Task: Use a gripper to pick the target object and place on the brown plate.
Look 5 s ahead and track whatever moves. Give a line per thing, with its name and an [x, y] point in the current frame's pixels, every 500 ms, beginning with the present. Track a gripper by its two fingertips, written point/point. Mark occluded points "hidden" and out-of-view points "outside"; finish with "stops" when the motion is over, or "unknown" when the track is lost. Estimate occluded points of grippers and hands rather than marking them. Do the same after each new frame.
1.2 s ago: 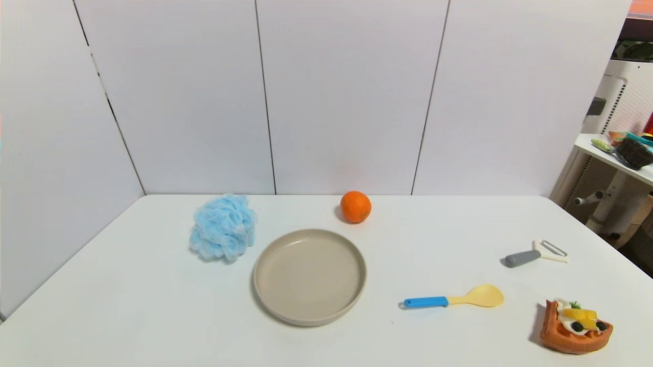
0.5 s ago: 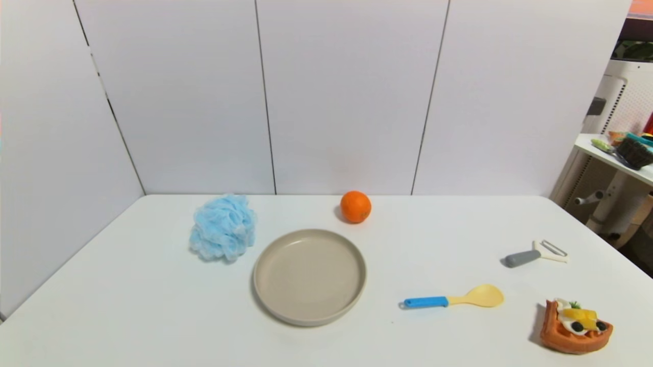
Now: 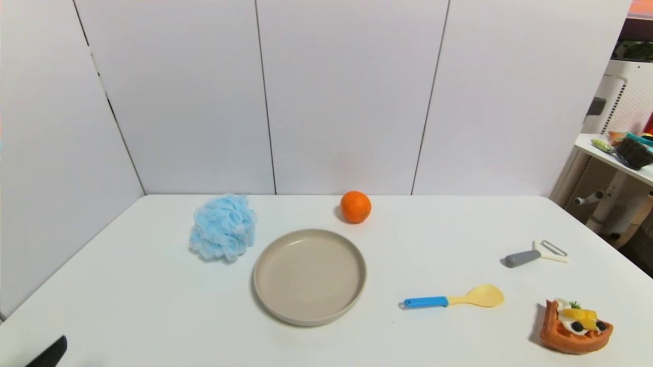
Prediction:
blue bath pouf: [222, 228] [222, 228] [222, 228] [222, 228] [224, 229] [225, 229] [249, 220] [294, 223] [307, 242] [317, 262] [319, 266]
robot's left gripper: outside/[57, 341] [70, 165]/[133, 179] [183, 175]/[223, 189] [206, 206]/[239, 222] [214, 219]/[245, 234] [222, 226]/[236, 233] [232, 201]/[243, 208] [286, 214]/[298, 224] [296, 230]/[316, 252] [298, 227]/[326, 258] [278, 203]/[313, 242]

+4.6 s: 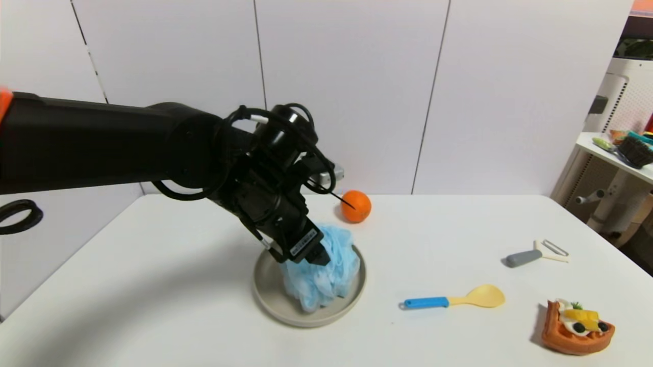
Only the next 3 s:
robot's left gripper: [298, 223]/[327, 256] [265, 202]/[301, 243] [135, 254]/[180, 299] [24, 336]/[94, 364] outside outside outside

